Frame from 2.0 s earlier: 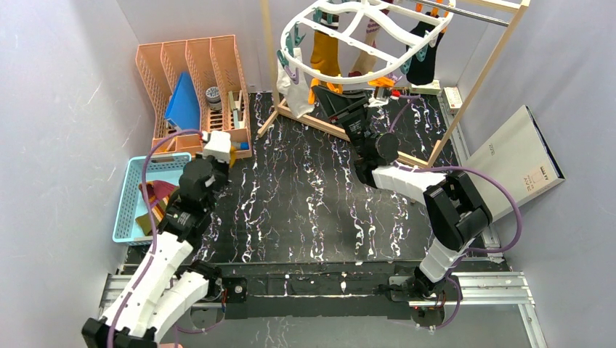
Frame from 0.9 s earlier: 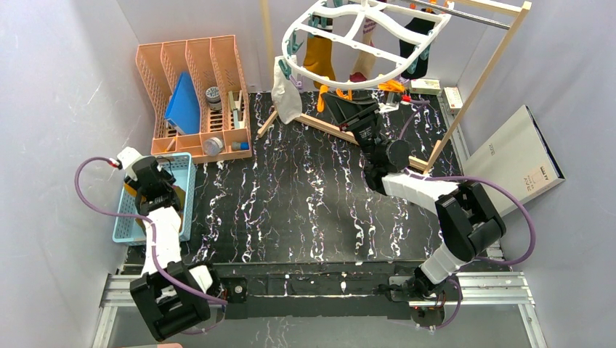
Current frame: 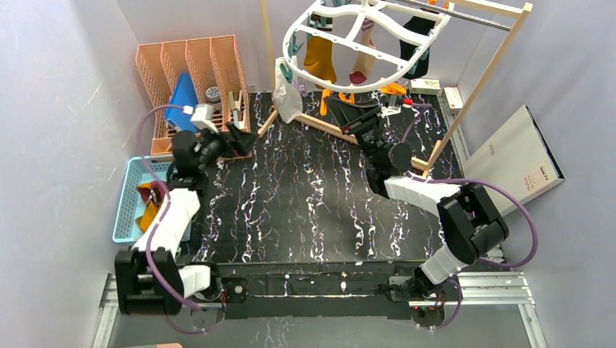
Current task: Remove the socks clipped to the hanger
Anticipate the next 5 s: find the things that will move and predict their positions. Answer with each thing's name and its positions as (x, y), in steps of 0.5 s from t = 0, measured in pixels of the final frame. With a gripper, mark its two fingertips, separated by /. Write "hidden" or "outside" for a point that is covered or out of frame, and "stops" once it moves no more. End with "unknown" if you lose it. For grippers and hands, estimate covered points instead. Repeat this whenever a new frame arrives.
white sock: (287, 92) (293, 99) (293, 98) (293, 99) (297, 101) (294, 98) (289, 93) (287, 92) (289, 102) (287, 116) (298, 136)
mustard sock with striped cuff: (320, 53) (315, 59) (319, 55) (317, 58) (314, 57) (314, 58) (314, 58) (314, 59) (317, 63) (322, 66) (307, 72)
beige and maroon striped sock: (364, 53) (353, 56) (361, 54) (356, 54) (354, 54) (356, 55) (356, 55) (358, 56) (357, 56) (367, 60) (338, 50)
black sock: (417, 48) (410, 50) (416, 51) (412, 49) (413, 49) (411, 49) (411, 50) (411, 50) (412, 52) (417, 58) (396, 46)
robot's left gripper: (236, 134)/(257, 134) (261, 125)/(282, 133) (279, 110)/(299, 122) (285, 112)/(303, 126) (297, 113)/(312, 129) (302, 117)/(314, 133) (290, 114)/(307, 126) (299, 106)/(300, 106) (299, 124)/(300, 124) (299, 146)/(299, 147) (313, 176)/(314, 177)
robot's right gripper: (325, 97)/(324, 96) (329, 95)/(329, 93) (325, 96)/(325, 94) (324, 96)/(324, 95) (324, 96)/(324, 95) (324, 96)/(324, 95) (324, 96)/(324, 94) (324, 96)/(323, 94) (319, 103)/(318, 98) (327, 136)/(331, 130) (312, 129)/(317, 121)

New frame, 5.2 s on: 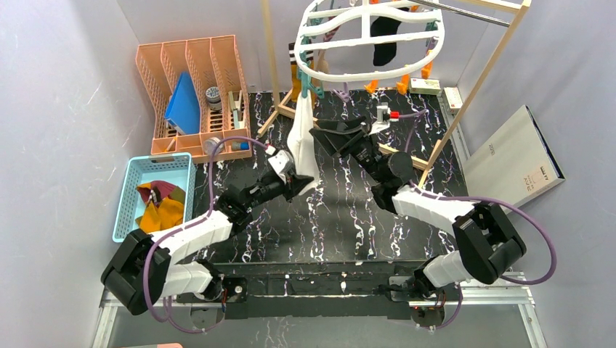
white sock: (303, 142) (311, 151) (309, 151) (310, 150) (313, 151) (315, 153) (299, 154) (277, 156) (247, 161) (190, 178) (177, 186)
mustard sock with striped cuff: (300, 74) (299, 79) (297, 75) (298, 78) (301, 80) (300, 82) (299, 83) (299, 83) (300, 85) (301, 91) (303, 92)
beige and maroon striped sock: (325, 46) (316, 42) (316, 41) (320, 39) (317, 38) (315, 38) (314, 41) (312, 44) (310, 48) (306, 54) (306, 56)
black sock: (386, 40) (361, 35) (369, 35) (369, 38) (370, 35) (365, 35) (364, 36) (362, 38) (359, 40) (352, 40) (351, 40)
robot's left gripper: (314, 177)/(314, 178) (320, 189)/(320, 190) (319, 188)/(320, 189) (319, 187)/(320, 188) (320, 191)/(321, 191) (321, 192)/(321, 192) (321, 193)/(321, 194) (312, 192)/(313, 193) (197, 158)/(197, 158) (168, 201)/(172, 196) (154, 152)/(170, 135)
robot's right gripper: (311, 129)/(317, 121) (304, 122)/(311, 113) (302, 99)/(306, 94) (311, 93)/(317, 90) (316, 86)/(323, 83) (315, 88)/(320, 85) (320, 89)/(322, 88) (322, 87)/(324, 86) (331, 89)/(333, 88) (338, 93)/(341, 91) (341, 97)/(344, 95)

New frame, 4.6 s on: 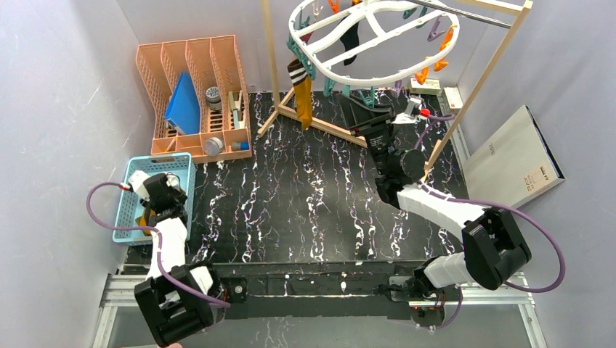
mustard sock with striped cuff: (301, 93) (304, 94) (305, 94) (305, 94) (304, 94) (303, 95) (300, 97) (304, 107) (313, 126) (322, 144) (326, 150)
beige and maroon striped sock: (305, 56) (305, 56) (305, 56) (305, 57) (305, 58) (307, 65) (309, 75) (306, 82) (299, 86) (291, 89) (288, 92)
black sock: (350, 40) (349, 37) (349, 35) (351, 36) (353, 36) (357, 39) (362, 42) (354, 43) (331, 43) (308, 43) (307, 41)
robot's left gripper: (167, 204)/(173, 196) (155, 147)/(173, 130) (239, 139)/(261, 147) (284, 150)/(304, 168) (301, 110)/(322, 124) (315, 115)/(316, 116) (314, 121)/(314, 122) (317, 148)/(318, 149) (323, 180)/(324, 181) (326, 188)/(326, 189) (329, 189)/(330, 190)
robot's right gripper: (338, 93)/(341, 92) (341, 97)/(344, 96) (341, 99)/(343, 98) (341, 99)/(343, 98) (341, 100)/(343, 99) (340, 100)/(342, 99) (335, 107)/(345, 105) (342, 129)/(353, 129) (336, 129)/(346, 128) (321, 102)/(325, 99) (327, 89)/(328, 88)

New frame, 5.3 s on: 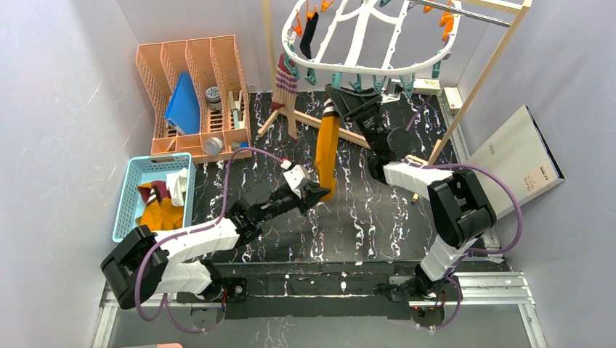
mustard sock with striped cuff: (327, 150) (328, 150) (329, 149) (330, 149) (325, 201) (236, 138) (167, 181) (158, 190) stops
beige and maroon striped sock: (286, 94) (290, 91) (288, 94) (288, 94) (290, 91) (289, 95) (292, 97) (294, 101) (296, 105) (298, 108) (298, 111)
black sock: (308, 38) (309, 40) (306, 44) (307, 45) (307, 44) (307, 45) (305, 48) (305, 49) stops
robot's left gripper: (331, 189)/(331, 190) (332, 189)/(333, 189) (333, 189)/(334, 190) (334, 190)/(334, 190) (332, 189)/(333, 189) (229, 129)/(230, 129) (136, 152)/(137, 152) (150, 196)/(156, 187) (137, 148)/(152, 133) (199, 102)/(223, 100) (293, 174)/(313, 188)
robot's right gripper: (327, 86)/(328, 84) (327, 82)/(326, 80) (334, 79)/(334, 77) (335, 78)/(334, 77) (336, 77)/(336, 77) (339, 78)/(339, 77) (344, 80)/(343, 80) (350, 86)/(349, 86) (351, 87)/(350, 87) stops

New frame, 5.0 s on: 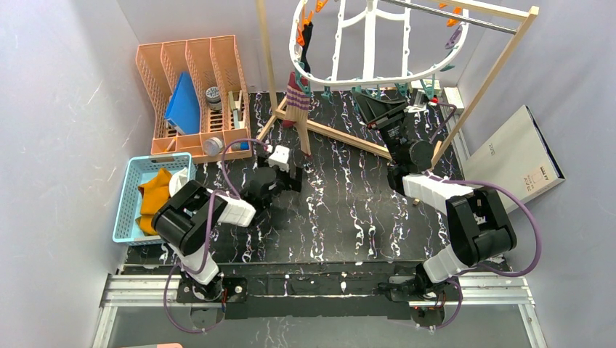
beige and maroon striped sock: (298, 111) (299, 111) (299, 112) (299, 115) (297, 123) (302, 138) (314, 154) (316, 161) (318, 163) (320, 175) (321, 198)
black sock: (304, 54) (304, 54) (304, 54) (304, 54) (303, 57) (301, 62) (290, 89) (295, 81) (293, 83) stops
robot's left gripper: (278, 162)/(303, 170) (297, 146)/(321, 151) (300, 133)/(315, 135) (307, 131)/(307, 131) (309, 144)/(309, 145) (317, 167)/(318, 168) (325, 183)/(326, 184) (328, 186)/(328, 187) (329, 188)/(330, 188) stops
robot's right gripper: (353, 92)/(352, 92) (355, 92)/(354, 92) (357, 91)/(356, 91) (359, 91)/(356, 91) (357, 101)/(354, 103) (330, 122)/(335, 117) (314, 115)/(326, 109) (307, 103)/(319, 97) (307, 98)/(315, 94) (310, 96)/(315, 93) (313, 93)/(316, 91)

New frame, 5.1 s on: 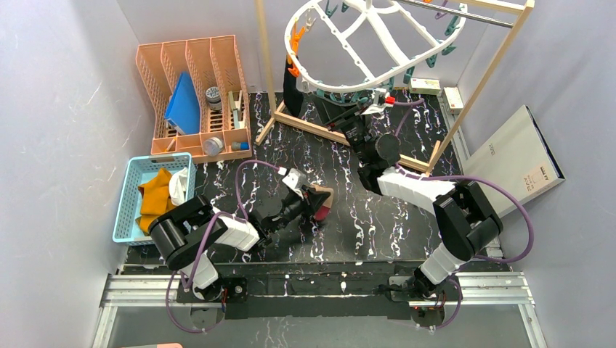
beige and maroon striped sock: (321, 203) (240, 152) (184, 164) (156, 199) (147, 209) stops
black sock: (293, 87) (292, 90) (293, 89) (296, 94) (298, 95) (297, 96) (297, 97) (301, 96) (306, 98) stops
robot's left gripper: (329, 191)/(330, 192) (269, 134)/(270, 134) (159, 164)/(160, 163) (145, 204)/(158, 188) (133, 147)/(157, 126) (255, 133)/(274, 146) (264, 106)/(283, 118) (287, 99)/(301, 114) (308, 104)/(312, 114) (309, 120)/(311, 126) (309, 123)/(309, 124)
robot's right gripper: (312, 93)/(316, 91) (320, 92)/(323, 89) (322, 94)/(325, 92) (334, 93)/(337, 91) (336, 93)/(339, 91) (336, 93)/(339, 91) (337, 93)/(341, 91) (335, 95)/(339, 93) stops

